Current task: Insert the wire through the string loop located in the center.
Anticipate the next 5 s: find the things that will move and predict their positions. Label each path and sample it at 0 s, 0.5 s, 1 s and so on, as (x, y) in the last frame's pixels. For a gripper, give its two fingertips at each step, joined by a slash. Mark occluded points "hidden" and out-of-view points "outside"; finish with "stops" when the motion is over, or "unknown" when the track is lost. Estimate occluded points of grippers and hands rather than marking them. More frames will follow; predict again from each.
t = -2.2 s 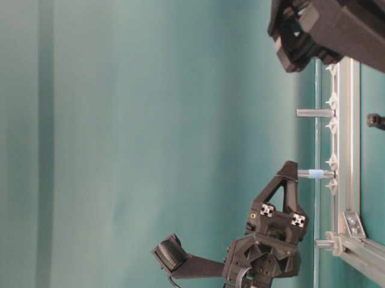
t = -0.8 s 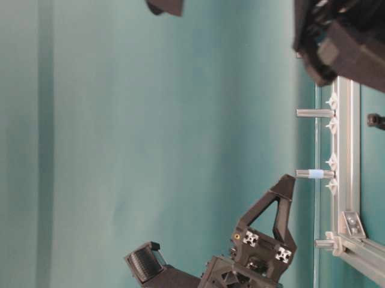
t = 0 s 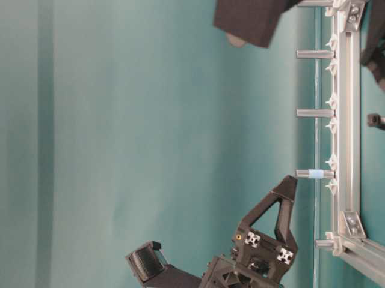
left gripper: (293, 177)/(291, 177) (295, 178)/(293, 178) (298, 180)/(295, 179) (300, 181)/(298, 181) stops

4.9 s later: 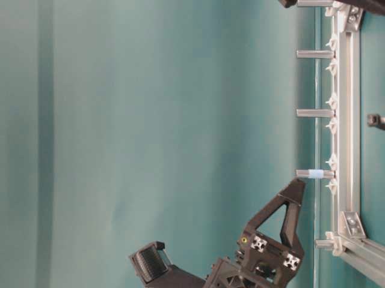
left gripper: (301, 180)/(299, 179) (301, 180)/(299, 179) (301, 180)/(299, 179) (301, 180)/(299, 179) (301, 180)/(299, 179) (295, 186)/(293, 186) (283, 201)/(280, 200) (293, 206)/(291, 205) (324, 216)/(321, 215) (356, 244)/(351, 241) (360, 242)/(354, 239)

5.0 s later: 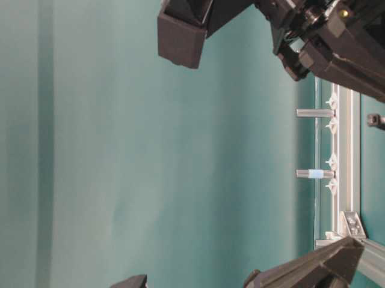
left gripper: (360, 242)/(354, 239) (378, 242)/(357, 227) (384, 241)/(360, 221) outside outside outside outside outside outside outside outside

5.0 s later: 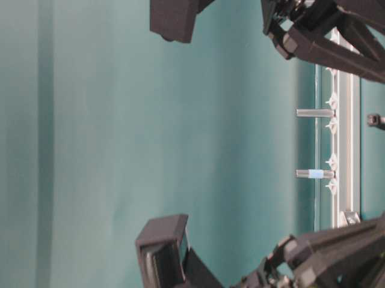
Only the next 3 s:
black zip tie loop: (377, 121) (377, 122) (379, 125) (380, 127) stops

